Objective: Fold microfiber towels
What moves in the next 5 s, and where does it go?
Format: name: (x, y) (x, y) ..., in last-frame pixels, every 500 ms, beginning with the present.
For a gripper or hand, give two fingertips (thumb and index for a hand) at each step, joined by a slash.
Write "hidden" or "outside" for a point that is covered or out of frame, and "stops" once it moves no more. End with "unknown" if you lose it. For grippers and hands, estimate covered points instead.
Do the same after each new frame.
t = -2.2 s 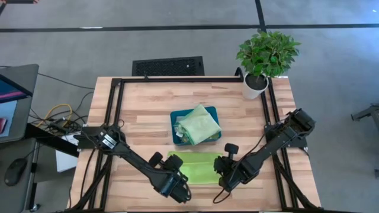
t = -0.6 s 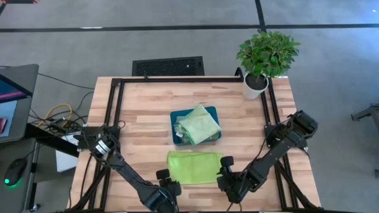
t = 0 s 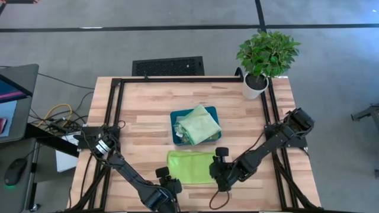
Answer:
lime green microfiber towel: (195, 168) (195, 167) (195, 167) (199, 166) (205, 166) (211, 167) stops
robot's left gripper: (174, 180)/(176, 186) (173, 175)/(175, 180) (174, 176)/(175, 176) (186, 171)/(186, 171) (197, 168)/(197, 168) (208, 168)/(208, 168) (213, 168)/(213, 169) (212, 165)/(211, 172) (205, 171)/(203, 178) (209, 172)/(207, 179) (212, 174)/(211, 181)
robot's right gripper: (213, 174)/(212, 164) (213, 176)/(211, 167) (213, 176)/(212, 167) (213, 176)/(212, 167) (215, 175)/(214, 165) (222, 171)/(222, 161) (224, 172)/(224, 162) (225, 174)/(224, 164) (223, 175)/(222, 165) stops

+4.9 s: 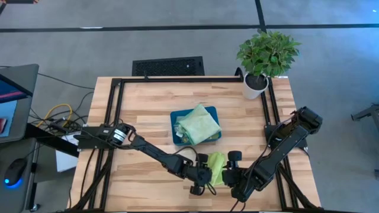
lime green microfiber towel: (212, 169) (212, 170) (213, 170) (213, 170) (213, 170) (213, 170) (213, 170) (213, 170) (213, 169) (213, 168) (211, 160)
robot's left gripper: (210, 172)/(208, 179) (220, 173)/(218, 180) (207, 175)/(206, 182) (209, 171)/(208, 178) (219, 171)/(218, 178) (219, 175)/(218, 183) (210, 173)/(209, 181) (208, 175)/(207, 183) (208, 175)/(207, 183) (207, 176)/(207, 183) (200, 173)/(200, 182)
robot's right gripper: (224, 177)/(223, 167) (224, 177)/(223, 167) (224, 177)/(223, 167) (224, 177)/(223, 167) (224, 177)/(223, 167) (225, 179)/(224, 169) (217, 192)/(213, 183) (216, 186)/(213, 178) (217, 179)/(216, 171) (216, 174)/(216, 173) (215, 165)/(215, 165)

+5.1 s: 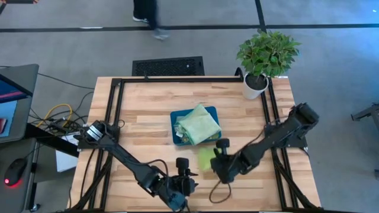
lime green microfiber towel: (211, 159) (206, 134) (207, 132) (208, 131) (205, 125) (204, 123) stops
robot's left gripper: (199, 174)/(199, 182) (197, 176)/(197, 184) (197, 174)/(197, 182) (197, 166)/(198, 173) (195, 155)/(197, 163) (192, 149)/(194, 157) (188, 147)/(190, 154) (184, 141)/(186, 148) (181, 131)/(182, 134) (176, 126)/(176, 127) (167, 117)/(167, 117)
robot's right gripper: (214, 160)/(214, 160) (209, 133)/(209, 133) (208, 127)/(208, 126) (208, 127)/(208, 126) (205, 117)/(205, 116) (202, 116)/(202, 115) (203, 117)/(201, 112) (205, 124)/(203, 116) (215, 127)/(215, 124) (235, 131)/(235, 131) (243, 134)/(243, 134)

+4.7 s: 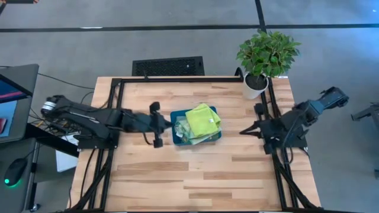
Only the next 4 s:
human hand: outside outside outside outside outside outside outside (14, 202)/(0, 205) (23, 178)/(9, 172)
robot's left gripper: (176, 125)/(176, 125) (160, 115)/(160, 115) (146, 112)/(146, 112) (146, 116)/(146, 116) stops

